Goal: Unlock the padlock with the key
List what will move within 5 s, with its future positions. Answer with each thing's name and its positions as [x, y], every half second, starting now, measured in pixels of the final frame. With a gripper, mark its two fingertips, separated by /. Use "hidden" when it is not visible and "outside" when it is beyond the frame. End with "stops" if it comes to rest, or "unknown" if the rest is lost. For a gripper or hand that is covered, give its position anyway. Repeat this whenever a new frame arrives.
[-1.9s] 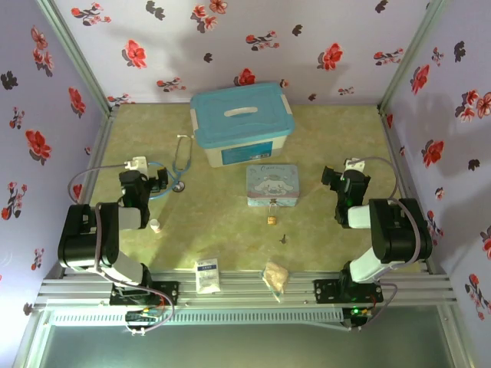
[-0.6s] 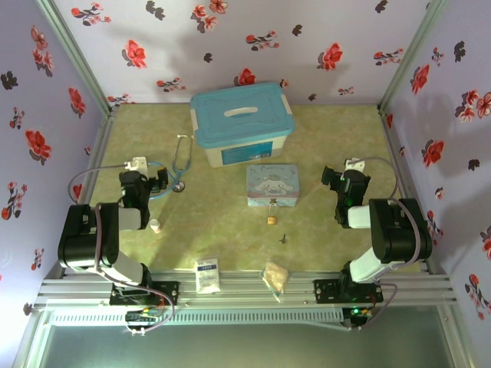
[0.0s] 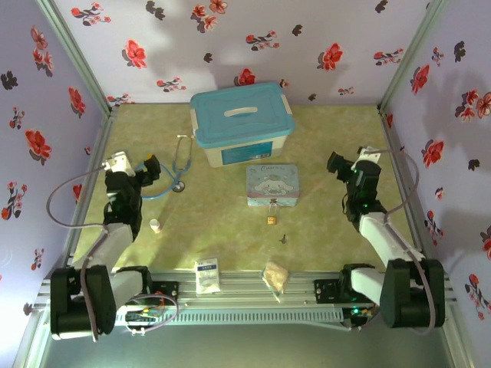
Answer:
robot's left gripper: [123, 164]/[150, 155] [167, 182]/[188, 173] [202, 209]/[222, 204] [211, 214]/[230, 209] [212, 213]/[231, 209] [213, 214]/[232, 210] [213, 215]/[232, 210] [218, 215]/[237, 211] [240, 210]/[255, 211] [260, 217]/[269, 220] [261, 224]/[267, 223]
robot's right gripper: [339, 154]/[365, 163] [299, 188]/[321, 195] [280, 231]/[297, 233] [280, 238]/[290, 239] [282, 243]/[293, 243] [280, 238]/[292, 239] [282, 240]/[288, 241] [285, 241]/[285, 241] [283, 237]/[283, 237] [269, 236]/[269, 236] [269, 232]/[269, 232]

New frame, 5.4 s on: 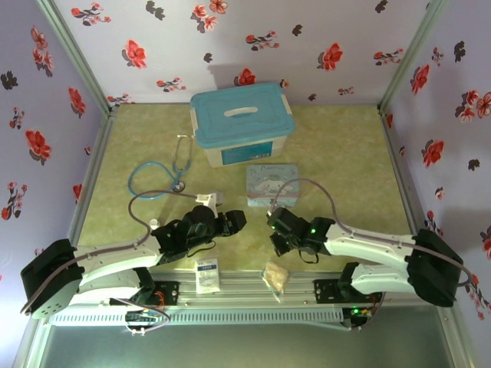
robot's left gripper: [235, 217]/[246, 215] [233, 219]/[245, 217] [230, 220]/[247, 218] [228, 221]/[246, 219] [228, 221]/[246, 219] [228, 221]/[246, 219] [228, 221]/[246, 219] [228, 220]/[246, 218] [235, 218]/[251, 217] [246, 215]/[260, 214] [262, 215]/[268, 213]
robot's right gripper: [278, 238]/[278, 238] [281, 240]/[282, 240] [276, 237]/[291, 235] [281, 241]/[294, 240] [285, 242]/[294, 242] [286, 241]/[293, 240] [287, 241]/[292, 240] [287, 239]/[288, 239] [284, 238]/[284, 238] [271, 232]/[271, 232] [262, 229]/[262, 229]

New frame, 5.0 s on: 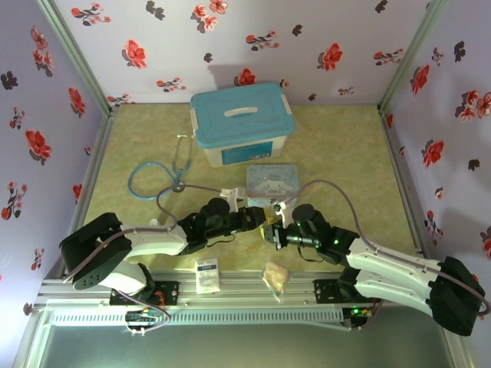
small metal key: hidden hidden hidden [255, 203] [254, 200] [253, 199] [255, 201] [269, 204] [281, 210] [287, 216] [293, 222]
robot's left gripper: [262, 215]/[268, 213] [267, 213]/[267, 213] [261, 209]/[261, 209] [257, 195]/[257, 195] [256, 190]/[256, 190] [256, 190]/[256, 190] [255, 190]/[257, 190] [241, 188]/[261, 187] [256, 216]/[272, 218] [266, 217]/[278, 219] [270, 218]/[279, 220]
robot's right gripper: [262, 229]/[262, 229] [263, 227]/[263, 227] [262, 218]/[275, 212] [255, 207]/[258, 204] [255, 205]/[257, 203] [253, 203]/[253, 203] [255, 203]/[255, 203] [270, 208]/[270, 208] [295, 222]/[295, 222] [298, 224]/[298, 224] [299, 226]/[299, 226]

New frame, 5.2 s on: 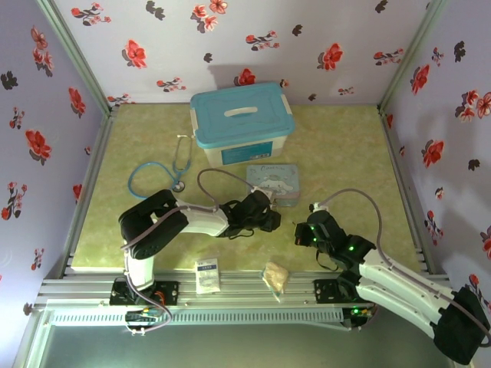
small metal key: [295, 225] [291, 227] [287, 229] [282, 226] [277, 220] [279, 217] [281, 215] [282, 214] [280, 215] [277, 213] [276, 211]
brass padlock: [272, 215] [275, 215] [273, 213] [271, 210] [271, 207] [271, 206] [273, 205] [275, 204] [273, 205] stops
robot's left gripper: [273, 218]/[279, 220] [278, 219]/[280, 219] [273, 217]/[275, 217] [272, 214]/[273, 213] [272, 211]/[273, 210] [272, 209]/[273, 208] [274, 207]/[275, 206] [276, 208]/[277, 206] [275, 209]/[276, 208] [274, 210]/[275, 208] [272, 206]/[273, 205]
robot's right gripper: [299, 227]/[299, 227] [293, 233]/[293, 233] [290, 232]/[290, 232] [284, 229]/[284, 229] [280, 222]/[280, 222] [281, 218]/[281, 218] [284, 215]/[284, 215] [286, 216]/[286, 216] [281, 216]/[282, 216] [280, 214]/[280, 214] [276, 210]/[276, 210]

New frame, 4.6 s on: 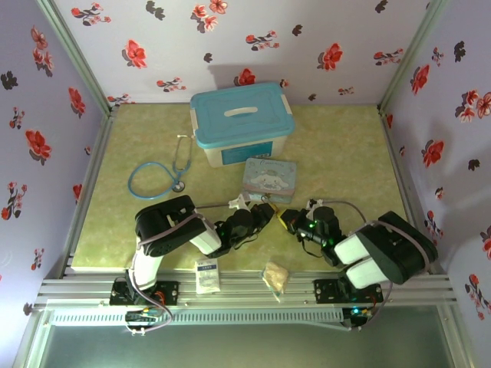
small metal key: [277, 213] [276, 210] [274, 209] [272, 214] [275, 218] [275, 222] [277, 222] [276, 223] hidden hidden hidden
brass padlock: [272, 205] [270, 202] [268, 202] [265, 205] [268, 210] [269, 213] stops
robot's left gripper: [274, 209]/[275, 208] [272, 205]/[273, 204] [270, 205]/[271, 204] [268, 209]/[269, 208] [271, 214]/[273, 213] stops
robot's right gripper: [279, 214]/[279, 214] [277, 209]/[277, 209] [274, 209]/[274, 209] [273, 212]/[275, 215] [278, 218]/[288, 219] [279, 220]/[289, 216] [282, 219]/[289, 217] [277, 231]/[286, 227] [270, 226]/[276, 223] stops

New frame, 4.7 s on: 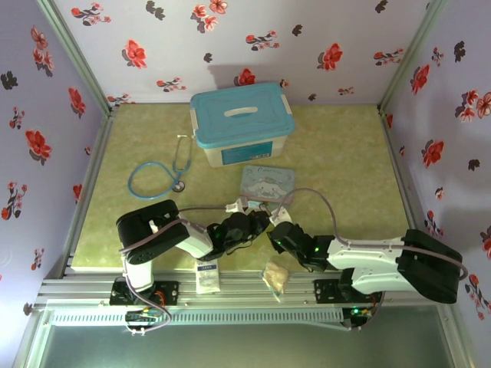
small metal key: hidden hidden [271, 224] [269, 224] [266, 226] [260, 228] hidden hidden hidden hidden [251, 228]
brass padlock: [269, 215] [268, 215] [265, 214] [262, 214] [261, 215] [258, 216] hidden hidden hidden hidden [253, 219]
robot's left gripper: [270, 217]/[271, 216] [270, 218]/[271, 216] [268, 219]/[269, 218] [265, 218]/[266, 216] [262, 219]/[263, 218] [257, 220]/[259, 219] [248, 218]/[251, 218] [248, 218]/[254, 219] [250, 221]/[257, 224] [249, 219]/[264, 226] [227, 198]/[252, 200]
robot's right gripper: [272, 229]/[279, 225] [272, 225]/[275, 223] [268, 226]/[270, 225] [269, 224]/[279, 221] [285, 216]/[300, 216] [282, 218]/[296, 219] [284, 217]/[299, 217] [285, 218]/[300, 218] [287, 220]/[302, 220] [290, 219]/[304, 220] [273, 225]/[286, 225]

